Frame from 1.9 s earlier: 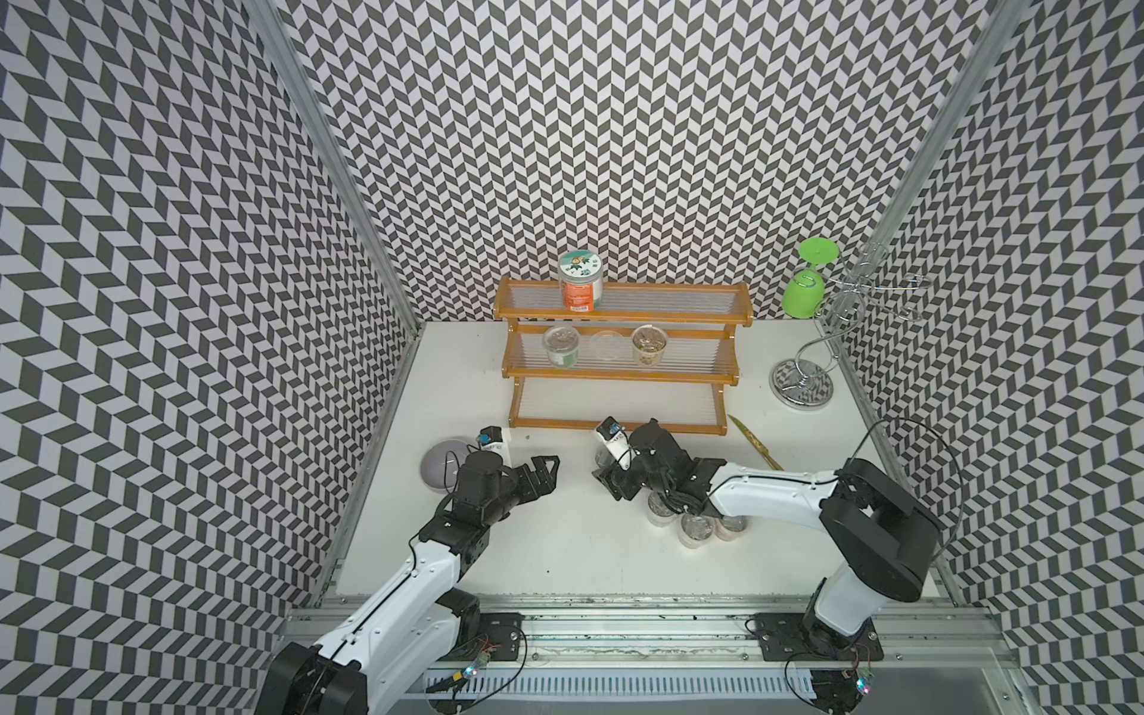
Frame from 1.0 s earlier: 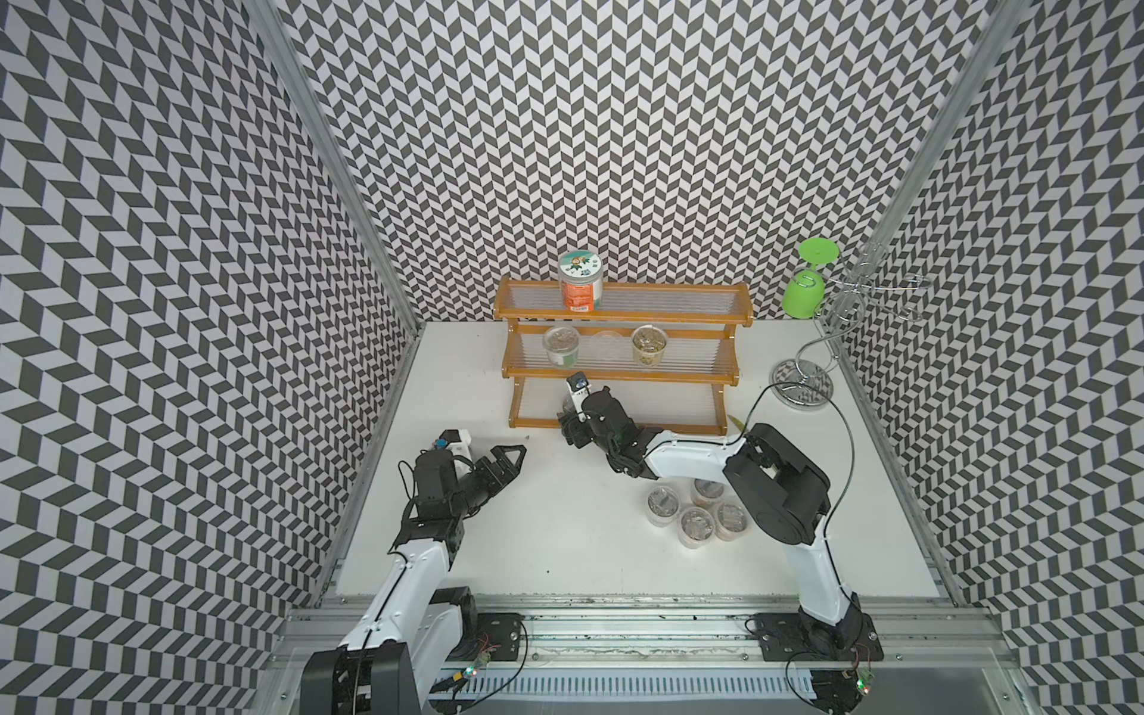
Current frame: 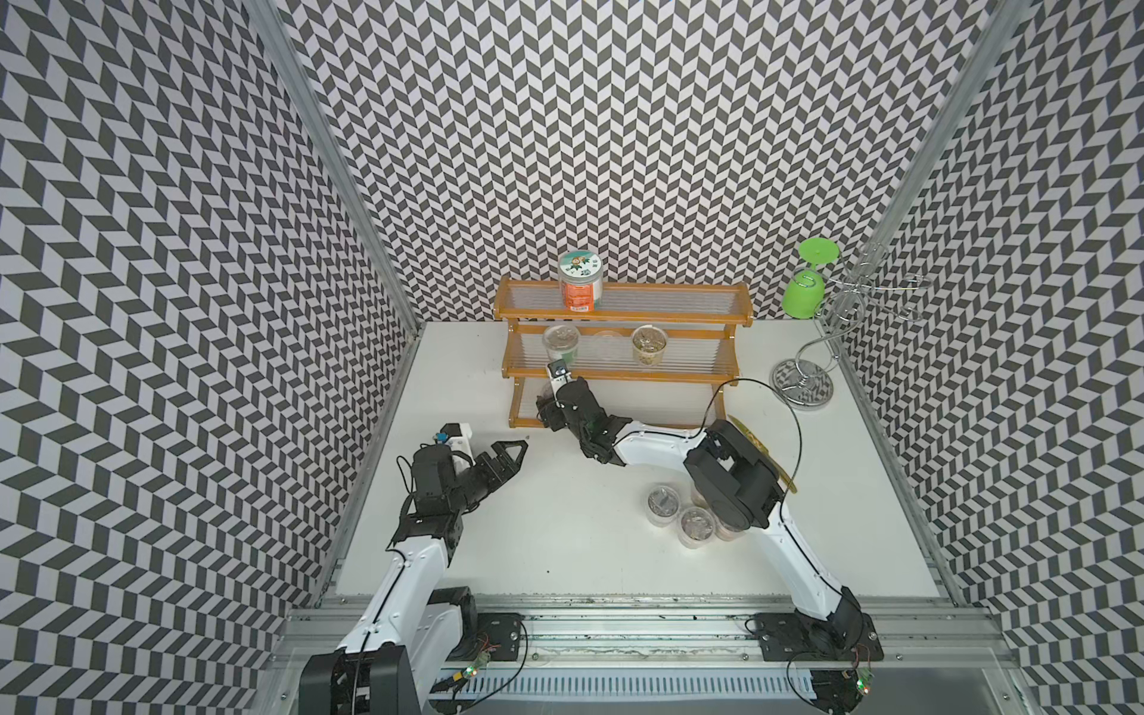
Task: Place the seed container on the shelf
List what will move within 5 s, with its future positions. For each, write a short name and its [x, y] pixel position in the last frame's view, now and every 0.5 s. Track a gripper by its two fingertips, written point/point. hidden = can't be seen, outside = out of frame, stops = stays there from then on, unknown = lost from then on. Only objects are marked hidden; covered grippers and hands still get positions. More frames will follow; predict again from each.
small seed cup with purple label: [663, 506] [663, 506] [663, 506] [663, 506] [663, 506] [663, 506] [663, 506] [663, 504] [661, 499] [640, 483] [615, 477]
robot's left gripper: [503, 464]/[526, 444] [503, 464]/[526, 445] [507, 461]/[531, 445] [561, 475]/[587, 475] [620, 508]/[647, 546] [632, 499]/[656, 539] [649, 494]/[671, 531] [652, 490]/[673, 522] [648, 488]/[669, 516] [628, 470]/[651, 493] [605, 468]/[629, 487]
robot's right gripper: [539, 396]/[568, 383] [537, 399]/[570, 384] [556, 420]/[592, 400] [635, 443]/[676, 421] [706, 440]/[748, 437] [723, 442]/[761, 448] [715, 444]/[751, 446] [707, 450]/[742, 448] [700, 452]/[733, 448] [692, 455]/[722, 448] [654, 470]/[681, 455]

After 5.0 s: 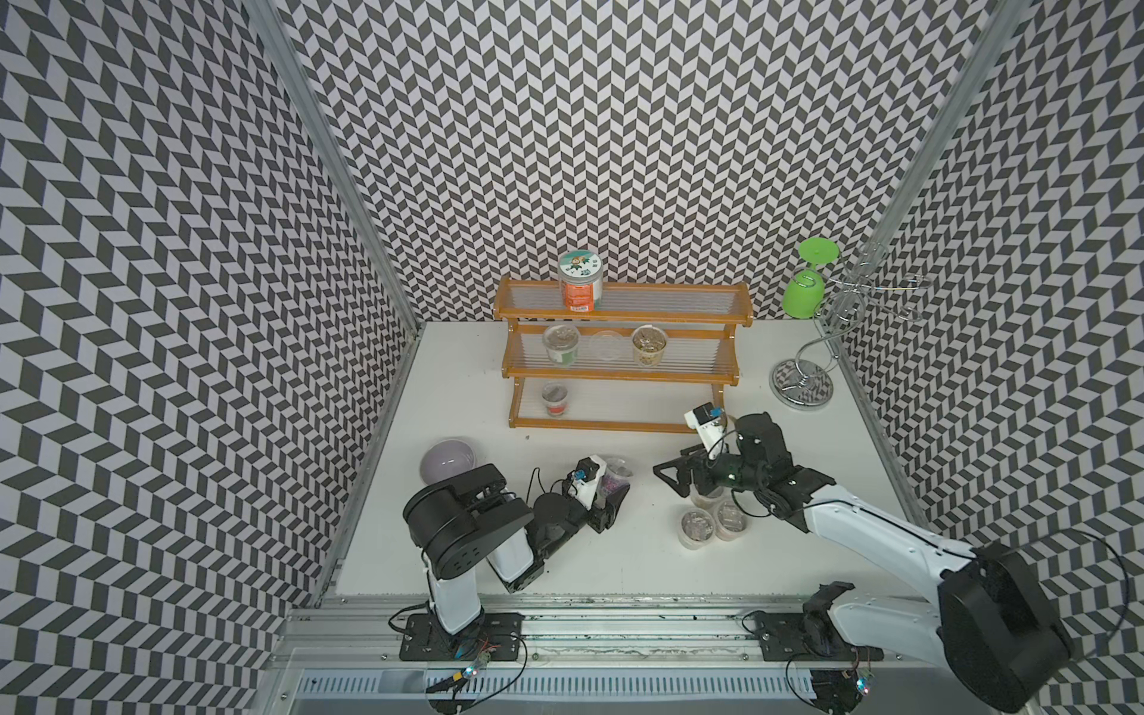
small seed cup with purple label: [615, 477] [615, 490] [615, 491] [615, 486] [611, 461] [602, 436] [593, 411] [590, 403] stops
robot's left gripper: [605, 468]/[629, 487] [606, 476]/[629, 496] [604, 482]/[627, 503] [595, 484]/[621, 507] [576, 476]/[606, 495] [538, 462]/[575, 471] [518, 453]/[554, 453] [517, 451]/[555, 451] [517, 453]/[555, 452] [523, 452]/[562, 455] [540, 453]/[578, 462]
robot's right gripper: [654, 470]/[681, 455] [611, 487]/[638, 469] [603, 495]/[624, 481] [604, 492]/[624, 476] [595, 468]/[618, 454] [579, 427]/[605, 418] [576, 407]/[603, 401] [576, 397]/[604, 393] [574, 394]/[603, 390] [576, 401]/[611, 395] [616, 431]/[654, 417]

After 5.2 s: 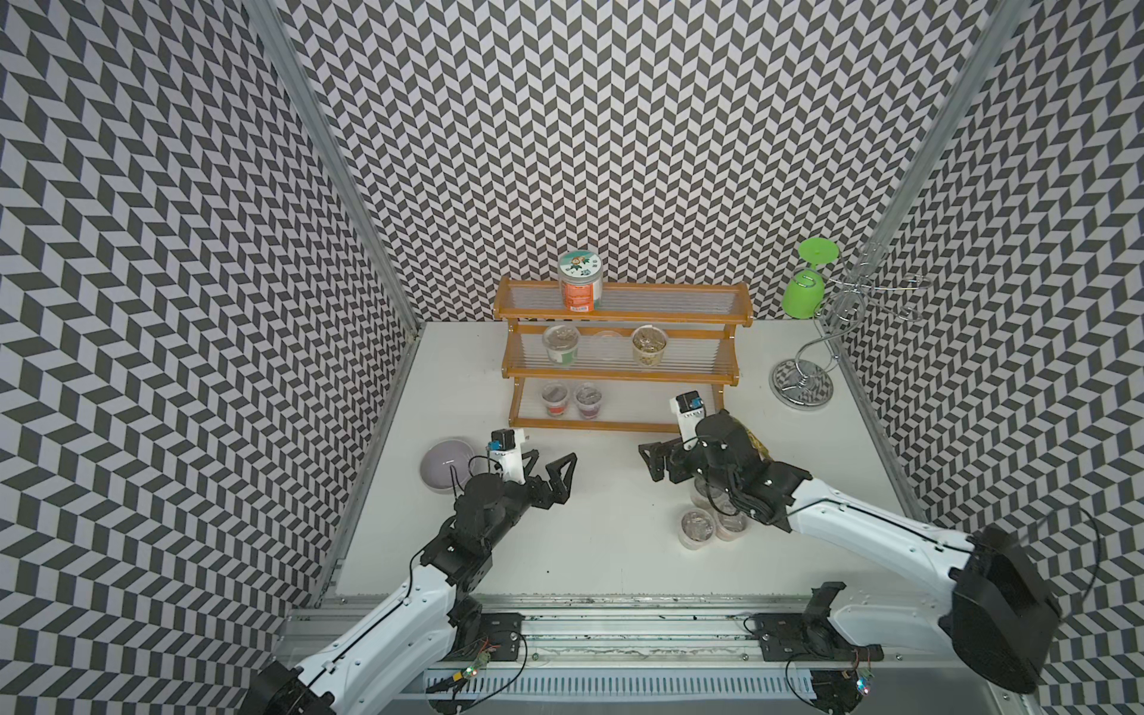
small seed cup with red label: [695, 527] [695, 527] [695, 527] [695, 527] [691, 528] [678, 532] [679, 530] [673, 524] [652, 513] [631, 505] [627, 504]
robot's left gripper: [537, 452]/[574, 456] [572, 455]/[605, 465] [596, 463]/[631, 480] [587, 459]/[624, 473] [576, 452]/[615, 464] [566, 455]/[606, 464] [566, 456]/[605, 465] [565, 457]/[605, 466] [559, 459]/[600, 466] stops
robot's right gripper: [640, 447]/[680, 434] [710, 455]/[750, 458] [698, 492]/[735, 493] [680, 525]/[716, 520] [676, 531]/[712, 523] [660, 538]/[701, 523] [661, 539]/[695, 525] [657, 539]/[686, 523] [638, 528]/[666, 509] [610, 518]/[636, 495] [620, 528]/[646, 497]

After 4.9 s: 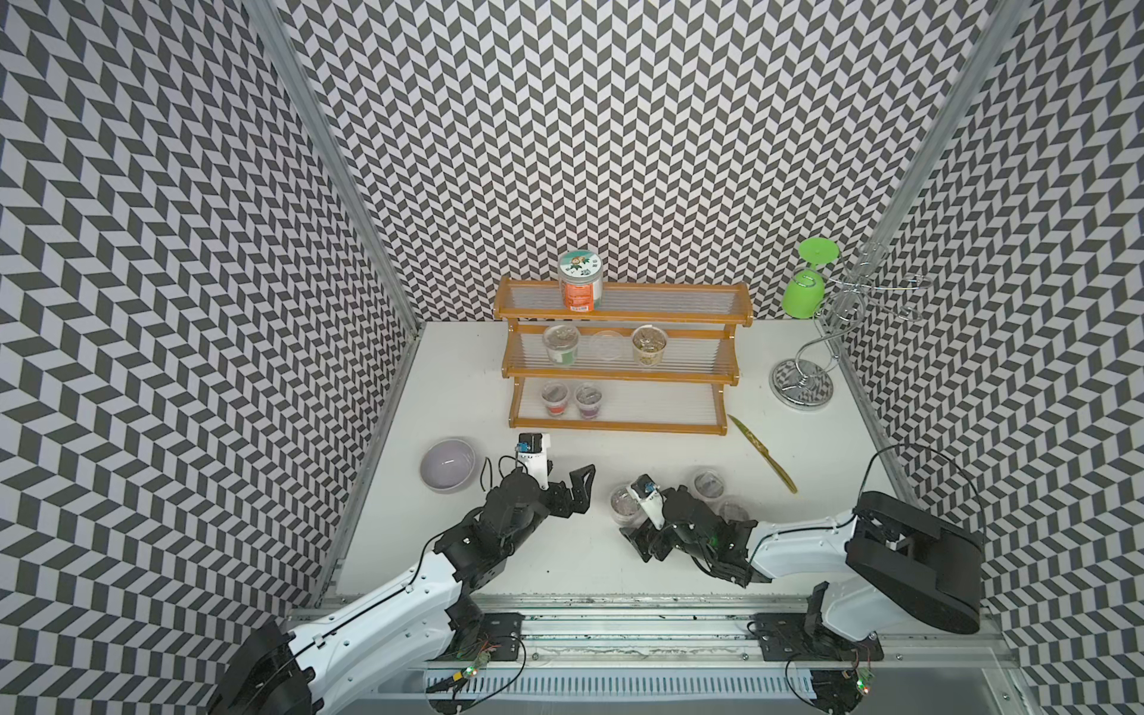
small seed cup with red label: [627, 504] [627, 504] [624, 504] [620, 449] [622, 424] [624, 408] stops
robot's left gripper: [552, 463]/[593, 468] [552, 464]/[593, 469] [550, 465]/[592, 469] [533, 472]/[573, 466] [541, 465]/[581, 462] [541, 463]/[580, 459] [540, 462]/[579, 458] [543, 464]/[581, 462] [571, 466]/[605, 474] [612, 472]/[647, 489] [610, 469]/[646, 488]
robot's right gripper: [621, 530]/[648, 500] [610, 518]/[634, 486] [608, 515]/[630, 488] [603, 454]/[630, 435] [610, 416]/[638, 405] [609, 404]/[637, 395] [608, 399]/[640, 391] [614, 406]/[649, 396] [646, 427]/[685, 411] [701, 456]/[744, 460] [696, 478]/[736, 482]

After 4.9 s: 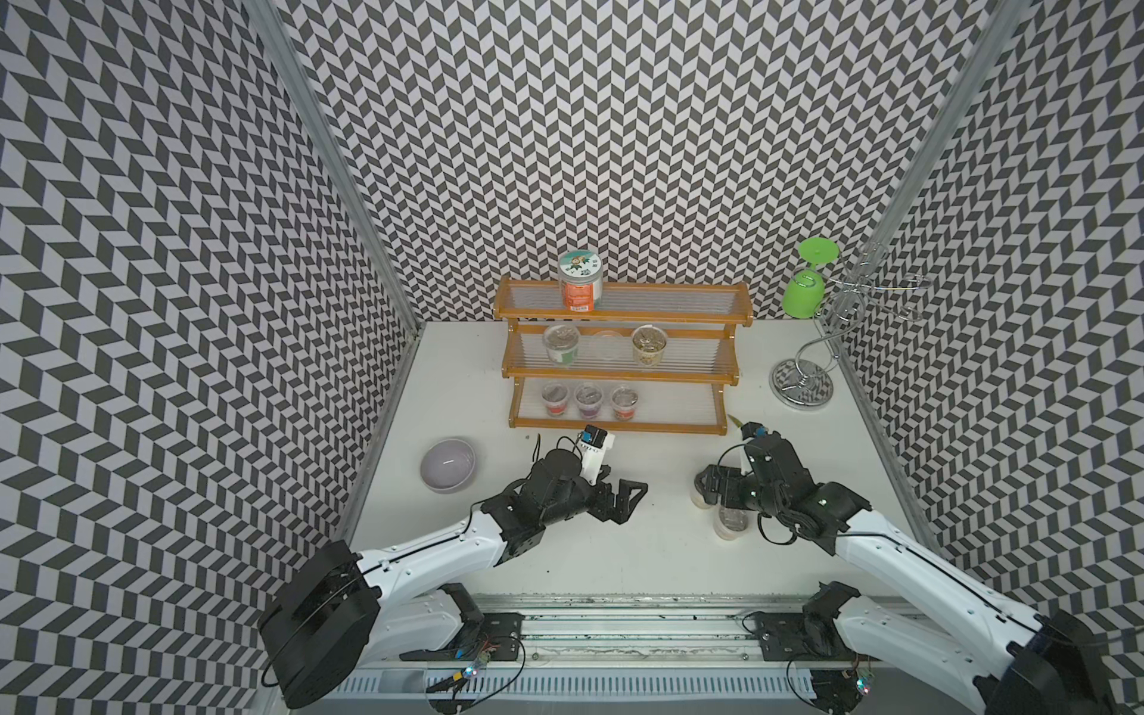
small clear seed cup: [708, 488] [705, 488] [695, 491] [672, 495] [667, 492] [665, 492] [663, 492] [662, 492] [661, 491] [661, 487] [664, 462]
robot's left gripper: [611, 471]/[647, 489] [606, 463]/[643, 481] [606, 479]/[641, 498] [543, 484]/[584, 476] [549, 491]/[586, 494] [589, 498]/[622, 517] [601, 496]/[634, 520] [603, 494]/[637, 518] [600, 493]/[635, 516] stops
robot's right gripper: [698, 478]/[738, 483] [691, 487]/[730, 486] [681, 495]/[716, 489] [655, 500]/[690, 488] [654, 509]/[688, 491] [650, 508]/[679, 486] [649, 508]/[676, 485] [648, 510]/[674, 488] [644, 506]/[671, 485] [646, 503]/[672, 483] [646, 465]/[676, 452]

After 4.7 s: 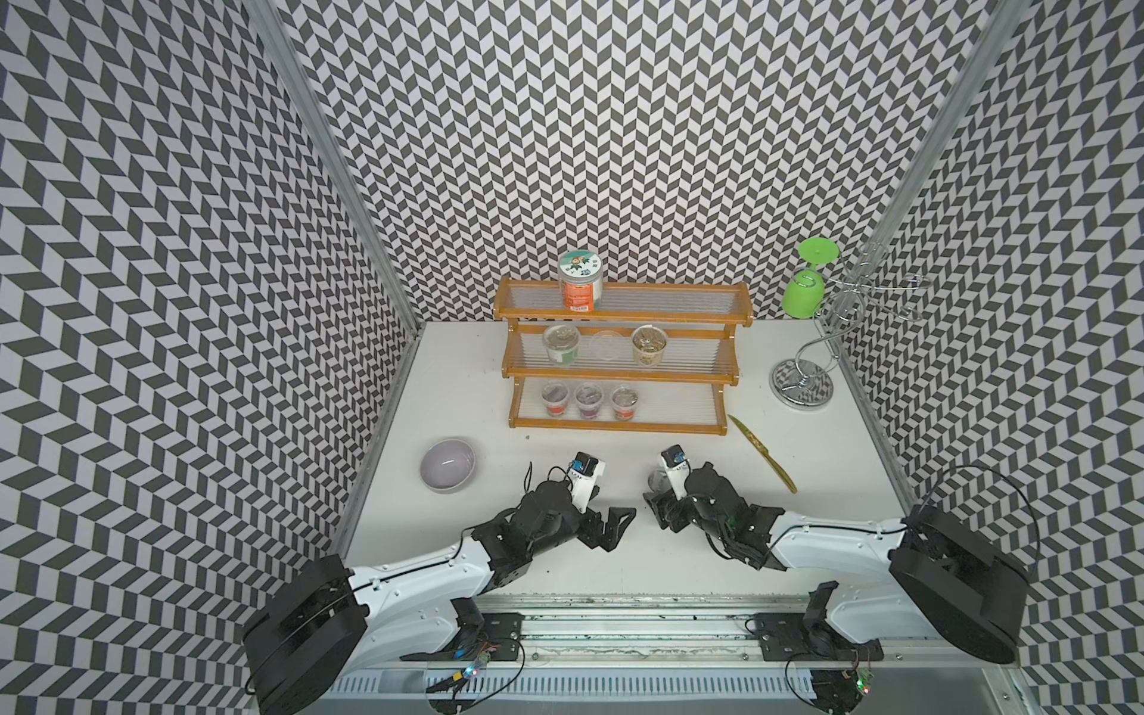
small clear seed cup: [661, 486] [665, 449] [665, 420] [660, 412] stops
robot's left gripper: [599, 490]/[635, 513] [594, 486]/[631, 506] [597, 469]/[635, 487] [606, 456]/[643, 479] [608, 454]/[646, 477] [594, 445]/[635, 463] [585, 447]/[627, 462] [585, 448]/[626, 462] [584, 449]/[626, 463] [592, 453]/[632, 471] [603, 450]/[642, 471]
robot's right gripper: [645, 495]/[673, 477] [650, 452]/[680, 441] [648, 423]/[678, 416] [645, 412]/[675, 406] [643, 407]/[673, 401] [644, 408]/[674, 402] [644, 406]/[674, 402] [643, 400]/[675, 397] [643, 401]/[678, 398] [652, 404]/[690, 397] [697, 429]/[742, 426]

